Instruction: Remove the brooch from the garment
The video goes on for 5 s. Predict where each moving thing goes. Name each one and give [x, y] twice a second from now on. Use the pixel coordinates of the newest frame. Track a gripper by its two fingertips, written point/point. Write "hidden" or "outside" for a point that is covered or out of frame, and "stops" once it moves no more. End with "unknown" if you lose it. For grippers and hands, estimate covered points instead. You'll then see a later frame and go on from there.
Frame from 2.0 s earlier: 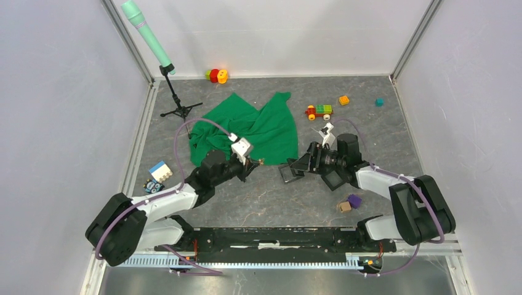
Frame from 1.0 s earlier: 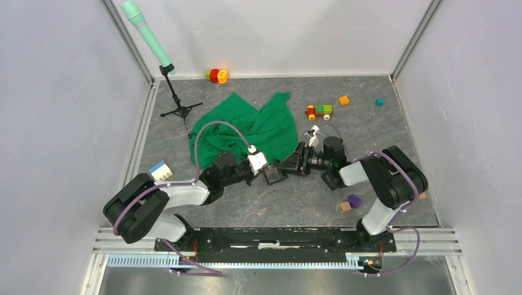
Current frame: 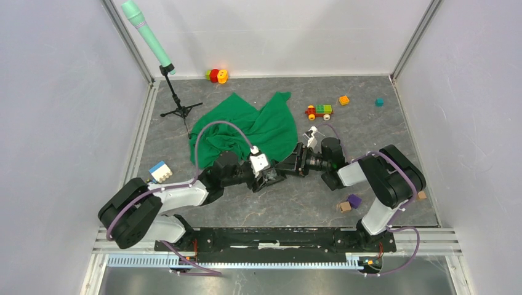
green garment: [246, 132] [246, 132] [248, 134] [249, 135] [253, 138] [258, 143] [257, 143] [256, 144] [255, 146] stops
round white brooch: hidden hidden hidden hidden hidden hidden hidden hidden [237, 160] [249, 165] [249, 161]
small gold brooch: [272, 175] [291, 171] [316, 156] [333, 152] [333, 152] [333, 152] hidden hidden hidden [333, 152] hidden
black square display case: [273, 175] [292, 170] [316, 155] [334, 152] [334, 152] [334, 152] [334, 152] hidden hidden [334, 152] [334, 152]
robot's left gripper: [268, 165]/[274, 180] [254, 150]/[270, 164] [223, 146]/[244, 146] [225, 148]/[243, 146] [260, 163]/[260, 163] [249, 158]/[261, 159] [223, 165]/[234, 161] [221, 170]/[230, 166] [213, 170]/[213, 170] [204, 172]/[219, 164] [229, 160]/[244, 161]
robot's right gripper: [276, 167]/[282, 171] [294, 164]/[301, 167] [313, 152]/[325, 154] [325, 150]/[345, 151] [326, 140]/[346, 140] [286, 147]/[300, 141] [249, 155]/[259, 146] [241, 162]/[247, 156] [259, 158]/[259, 158] [269, 171]/[269, 171] [262, 163]/[262, 163]

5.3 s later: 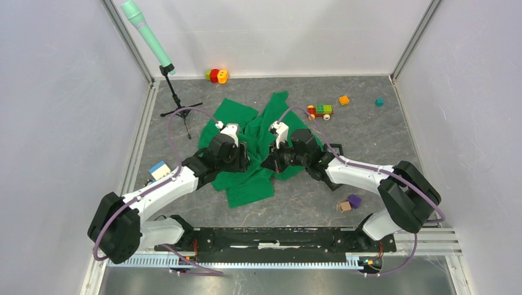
green garment: [257, 149] [257, 149] [257, 149] [257, 149] [258, 150] [260, 150] [262, 142] [266, 146] stops
round white brooch: [248, 159] [247, 159] [243, 159] [242, 164] [245, 169] [248, 149] [246, 133] [248, 129] [250, 128] stops
robot's left gripper: [236, 161]/[248, 162] [244, 161]/[249, 162] [240, 159]/[240, 159] [242, 166]/[242, 166] [245, 168]/[245, 168] [247, 150]/[247, 150] [244, 136]/[244, 136] [247, 132]/[247, 132] [251, 132]/[251, 132] stops
robot's right gripper: [261, 164]/[261, 164] [261, 165]/[261, 165] [267, 168]/[267, 168] [270, 164]/[270, 164] [270, 155]/[270, 155] [258, 170]/[258, 170] [260, 162]/[264, 158] [258, 142]/[262, 139] [255, 131]/[255, 130] stops

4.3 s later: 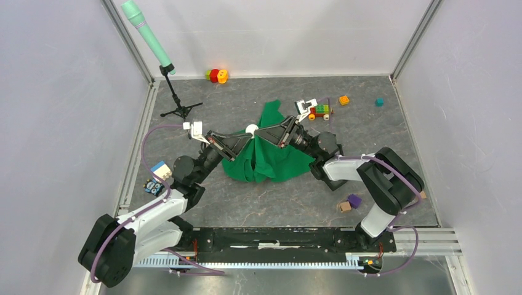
round white brooch: [251, 129] [252, 129] [254, 131] [255, 137] [252, 143] [249, 146] [248, 143] [252, 139] stops
robot's left gripper: [251, 133]/[251, 133] [252, 134]/[252, 134] [254, 133]/[254, 133] [253, 142]/[253, 142] [251, 146]/[251, 146] [248, 147]/[248, 147] [246, 147]/[246, 147] [252, 141]/[252, 141] [254, 143]/[254, 143] stops
robot's right gripper: [255, 131]/[255, 130] [254, 132]/[254, 131] [254, 131]/[254, 131] [254, 145]/[254, 142] [251, 157]/[252, 156] [258, 131]/[260, 129] [264, 142]/[269, 137] [260, 148]/[261, 142] [259, 144]/[259, 141] stops

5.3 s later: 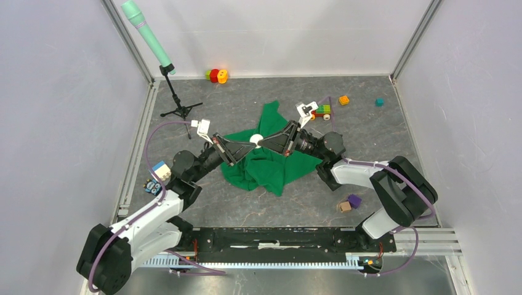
green garment: [270, 152] [270, 152] [270, 152] [270, 152] [270, 152] [270, 152] [262, 148] [247, 141] stops
round white brooch: [256, 139] [256, 140] [254, 142] [253, 144] [253, 145] [259, 151] [249, 152] [227, 143] [242, 145] [248, 146] [251, 150]
black square display case: [334, 178] [334, 178] [334, 178] [334, 178] [334, 178] [334, 178] [334, 178] [334, 178] [326, 183] [319, 183] [302, 179]
robot's left gripper: [256, 144]/[256, 144] [256, 145]/[256, 145] [254, 146]/[254, 146] [253, 147]/[253, 147] [251, 148]/[251, 148] [259, 153]/[259, 153] [253, 163]/[253, 163] [222, 145]/[222, 145] [245, 145]/[245, 145] [246, 148]/[246, 148] [250, 151]/[250, 151]
robot's right gripper: [258, 142]/[258, 142] [258, 142]/[258, 142] [256, 143]/[256, 143] [256, 144]/[256, 144] [256, 145]/[259, 143] [282, 148]/[291, 144] [322, 161]/[343, 160] [323, 174]/[342, 173] [311, 183]/[329, 177] [312, 184]/[329, 178] [293, 176]/[306, 178]

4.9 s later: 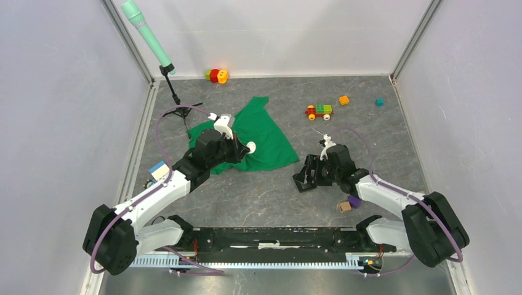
round white brooch: [250, 147] [251, 158] [251, 161] stops
black square display case: [305, 181] [294, 174] [288, 167] [281, 161] [280, 160] [279, 162] [278, 163] stops
robot's left gripper: [249, 149]/[249, 149] [248, 160]/[249, 160] [253, 156]/[265, 156] [268, 157]/[274, 156] [273, 155]/[274, 155] [274, 156]/[275, 156] [273, 158]/[274, 158] [262, 160]/[267, 160] [261, 159]/[268, 158] [270, 157]/[271, 157] [268, 157]/[268, 157]
robot's right gripper: [296, 178]/[310, 179] [288, 170]/[300, 174] [280, 159]/[288, 164] [276, 155]/[281, 160] [278, 155]/[282, 162] [274, 161]/[280, 166] [275, 163]/[281, 167] [277, 164]/[284, 167] [277, 164]/[285, 166] [277, 166]/[285, 167] [279, 165]/[292, 165]

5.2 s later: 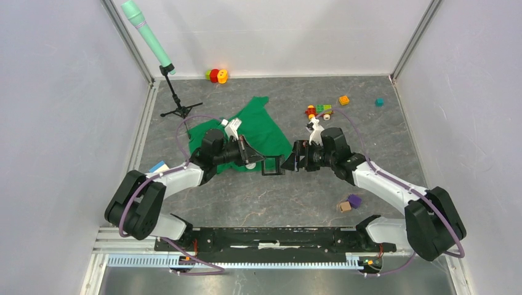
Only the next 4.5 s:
black square display case: [273, 165] [278, 168] [281, 168] [288, 168] [293, 174] stops
robot's left gripper: [265, 158]/[265, 158] [265, 159]/[265, 159] [264, 161]/[267, 160] [252, 156]/[259, 157] [250, 160]/[261, 165] [247, 163]/[259, 168] [249, 164]/[257, 167] [250, 150]/[250, 150] [251, 161]/[266, 170] [252, 164]/[263, 173]
robot's right gripper: [283, 165]/[297, 164] [291, 165]/[299, 164] [294, 165]/[294, 165] [302, 161]/[302, 161] [306, 166]/[306, 166] stops

